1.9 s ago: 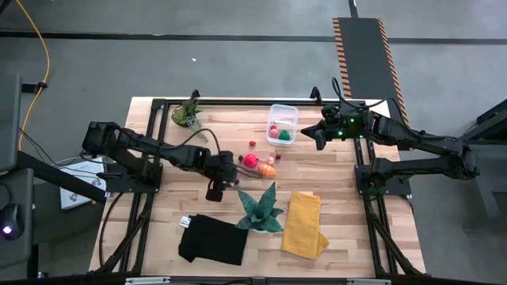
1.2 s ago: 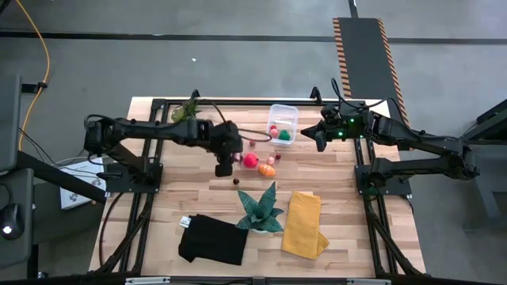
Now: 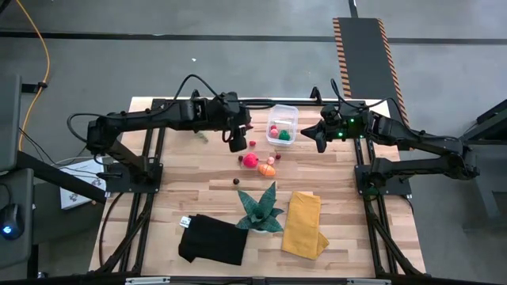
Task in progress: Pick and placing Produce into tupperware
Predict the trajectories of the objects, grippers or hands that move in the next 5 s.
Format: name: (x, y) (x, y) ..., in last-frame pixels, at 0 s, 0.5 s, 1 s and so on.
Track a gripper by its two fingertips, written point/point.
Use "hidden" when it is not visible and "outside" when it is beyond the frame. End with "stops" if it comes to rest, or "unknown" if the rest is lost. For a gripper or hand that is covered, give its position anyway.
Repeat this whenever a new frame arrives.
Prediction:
small pink toy fruit: (247, 125) (253, 111) (259, 104) (269, 108) (273, 108) (276, 108) (279, 109) (277, 114) (275, 117) (275, 120) (275, 121)
robot's left gripper: (250, 118)/(252, 126) (255, 108)/(256, 115) (261, 102)/(261, 109) (270, 105)/(270, 111) (272, 108)/(273, 114) (277, 104)/(278, 110) (281, 107)/(281, 113) (278, 115)/(279, 120) (279, 115)/(280, 120) (277, 119)/(278, 125) (276, 120)/(276, 125)
robot's right gripper: (301, 132)/(301, 132) (302, 127)/(302, 127) (302, 122)/(302, 122) (299, 122)/(299, 122) (298, 119)/(298, 119) (302, 113)/(302, 113) stops

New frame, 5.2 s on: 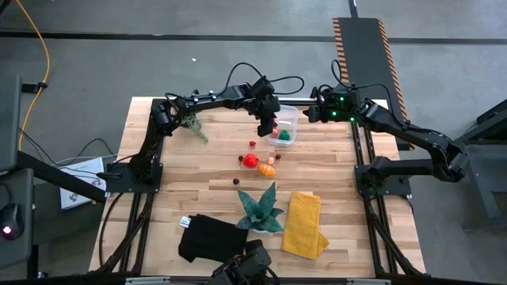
small pink toy fruit: (275, 121) (275, 122) (284, 122) (289, 120) stops
robot's left gripper: (276, 120)/(276, 125) (276, 119)/(277, 126) (276, 119)/(276, 126) (275, 120)/(275, 127) (273, 115)/(273, 121) (264, 120)/(264, 122) (254, 126)/(254, 126) (240, 120)/(240, 120) (229, 118)/(229, 118) (211, 124)/(211, 124) (208, 129)/(208, 129)
robot's right gripper: (303, 112)/(303, 112) (303, 112)/(303, 112) (303, 112)/(303, 112) (303, 112)/(303, 112) (303, 112)/(303, 112) (302, 114)/(302, 114) (300, 117)/(300, 117) (299, 120)/(299, 120) (295, 126)/(295, 126) (290, 135)/(291, 134) (289, 134)/(290, 131)

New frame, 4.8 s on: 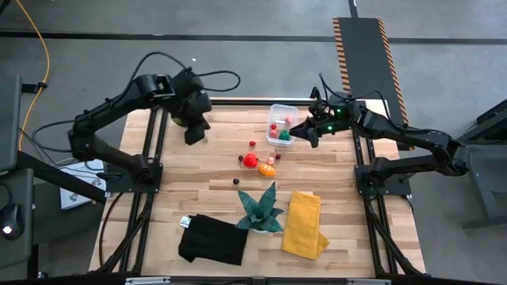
robot's left gripper: (209, 129)/(209, 129) (208, 128)/(208, 128) (207, 130)/(207, 130) (204, 132)/(204, 132) (200, 138)/(200, 138) (200, 138)/(200, 138) (199, 143)/(199, 143) stops
robot's right gripper: (289, 133)/(290, 131) (291, 136)/(292, 132) (293, 145)/(295, 141) (286, 146)/(287, 143) (279, 158)/(280, 154) (273, 167)/(274, 160) (263, 172)/(266, 164) (264, 176)/(267, 169) (267, 170)/(269, 161) (268, 165)/(270, 156) (267, 164)/(268, 154)

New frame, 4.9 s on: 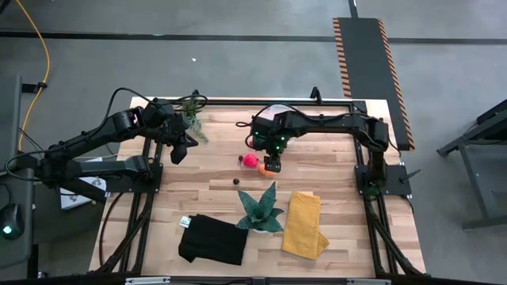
robot's right gripper: (267, 164)/(268, 155) (267, 166)/(267, 156) (264, 172)/(264, 162) (264, 173)/(263, 160) (264, 176)/(263, 163) stops

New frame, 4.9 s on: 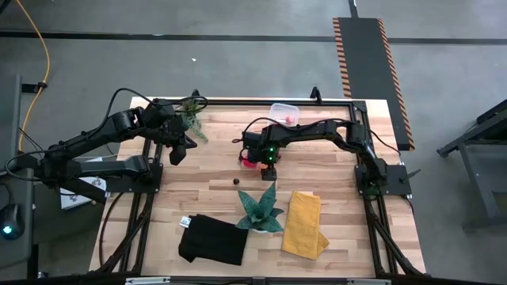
orange toy carrot: (266, 169) (266, 169) (266, 168) (266, 167) (265, 164) (265, 162) (264, 160) (262, 156) (262, 147) (262, 138) (264, 128)
robot's right gripper: (266, 176)/(266, 164) (266, 175)/(266, 165) (266, 174)/(266, 166) (265, 173)/(265, 164) (266, 172)/(266, 163) (266, 170)/(266, 161) (264, 167)/(264, 158) (263, 165)/(264, 156) (259, 154)/(261, 144) (261, 142)/(264, 134) (265, 134)/(269, 126)

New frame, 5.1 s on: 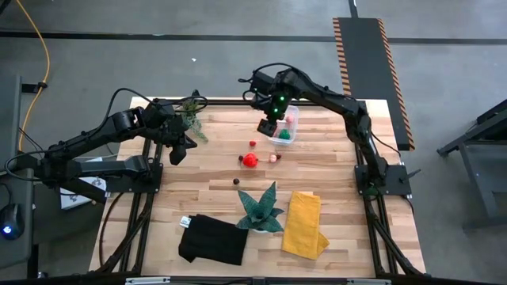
orange toy carrot: (265, 126) (276, 117) (284, 108) (287, 105) (289, 102) (288, 108) (287, 114) (286, 116) (285, 118) stops
robot's right gripper: (266, 131)/(270, 123) (272, 117)/(277, 111) (279, 108)/(285, 102) (283, 103)/(289, 98) (284, 102)/(291, 96) (285, 109)/(291, 103) (281, 115)/(287, 109) (280, 121)/(285, 115) stops

